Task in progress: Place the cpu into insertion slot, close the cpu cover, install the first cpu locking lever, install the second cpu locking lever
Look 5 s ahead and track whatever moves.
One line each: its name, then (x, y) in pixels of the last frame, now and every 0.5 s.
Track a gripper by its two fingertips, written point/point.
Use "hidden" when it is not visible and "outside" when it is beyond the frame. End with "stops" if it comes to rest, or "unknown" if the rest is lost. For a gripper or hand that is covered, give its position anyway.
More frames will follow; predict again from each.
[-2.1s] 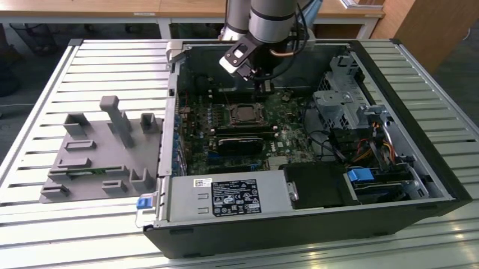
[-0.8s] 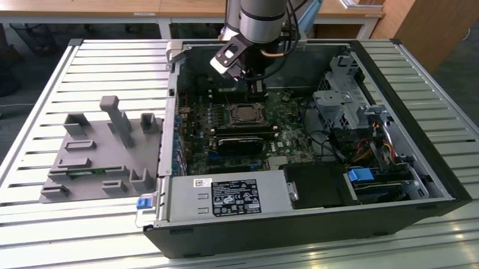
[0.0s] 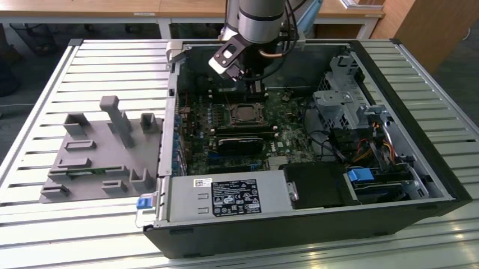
gripper: (250, 107)/(250, 106) (250, 107)/(250, 106) (250, 106)/(250, 105) (250, 102)/(250, 102) (251, 98)/(251, 97) stops

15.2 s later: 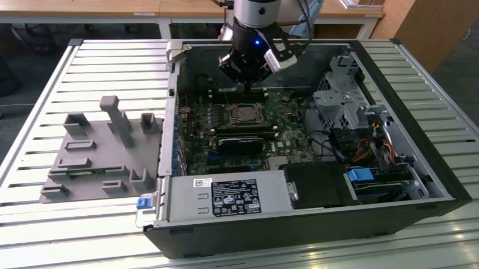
gripper: (246, 99)/(245, 99) (244, 99)/(243, 99) (239, 99)/(238, 99) (235, 100)/(234, 100) (228, 101)/(227, 101) (224, 101)/(223, 101) (221, 101)/(220, 101) (219, 100)/(218, 100) (218, 98)/(218, 99) stops

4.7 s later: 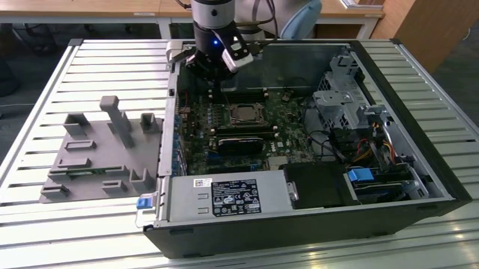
thin metal CPU locking lever: (227, 97) (227, 97) (227, 97) (229, 96) (231, 95) (234, 95) (238, 97) stops
gripper: (218, 97)/(217, 97) (218, 96)/(217, 96) (220, 96)/(220, 96) (224, 96)/(223, 96) (227, 95)/(227, 95) (231, 95)/(231, 95) (236, 95)/(236, 95) (238, 94)/(238, 94) stops

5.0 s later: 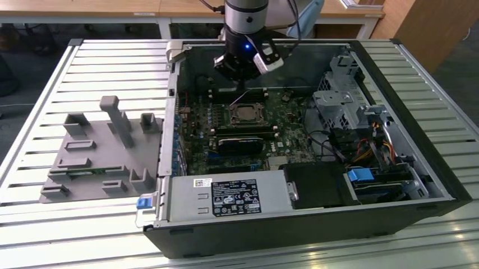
gripper: (241, 95)/(240, 95) (242, 95)/(241, 95) (243, 96)/(243, 96) (245, 97)/(245, 97) (247, 98)/(247, 98) (248, 100)/(248, 100) (249, 101)/(248, 101) stops

